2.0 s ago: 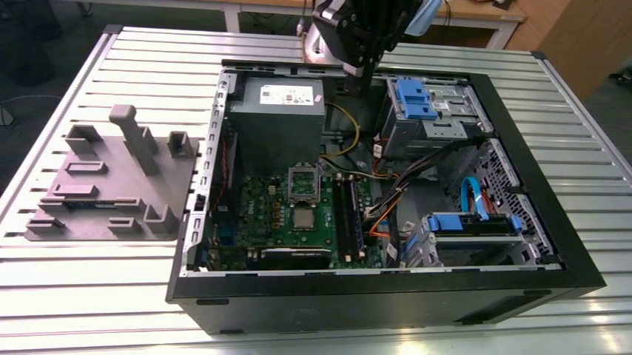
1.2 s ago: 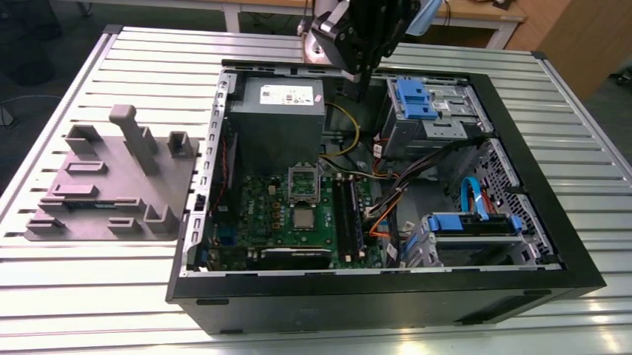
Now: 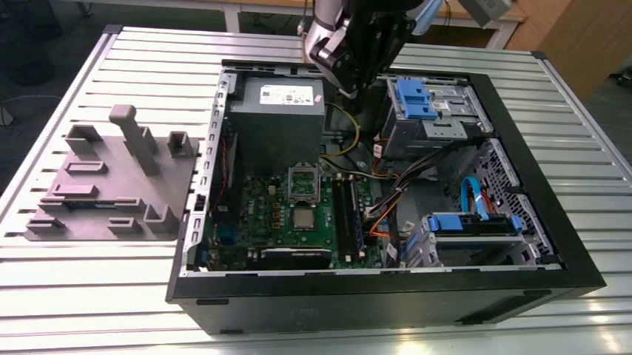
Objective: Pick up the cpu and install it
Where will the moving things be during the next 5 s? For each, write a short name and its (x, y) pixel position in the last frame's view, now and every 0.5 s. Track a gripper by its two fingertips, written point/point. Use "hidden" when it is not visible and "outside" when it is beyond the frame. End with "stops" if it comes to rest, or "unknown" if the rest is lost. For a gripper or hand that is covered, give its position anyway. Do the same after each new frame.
gripper: (352, 112)/(352, 112) (351, 118)/(351, 118) (350, 122)/(350, 122) (350, 123)/(350, 123) (350, 124)/(349, 124) (349, 125)/(349, 125) (349, 125)/(349, 125) (349, 125)/(349, 125) (349, 125)/(349, 125) (348, 131)/(348, 131) (348, 133)/(348, 133)

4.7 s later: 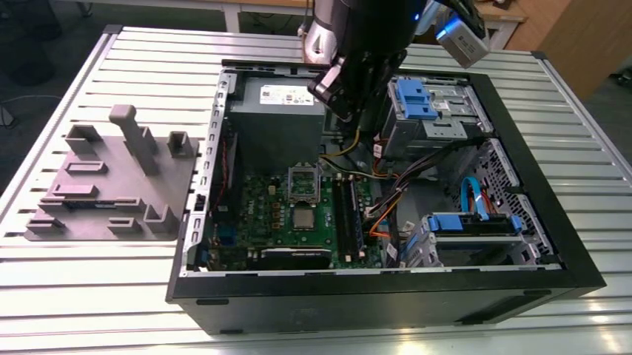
gripper: (348, 132)/(348, 132) (348, 130)/(348, 130) (347, 131)/(347, 131) (346, 134)/(346, 135) (346, 137)/(346, 137) (346, 137)/(346, 137) (346, 138)/(346, 138) (345, 142)/(345, 142) (346, 147)/(346, 147) (350, 151)/(350, 151) (349, 153)/(349, 153)

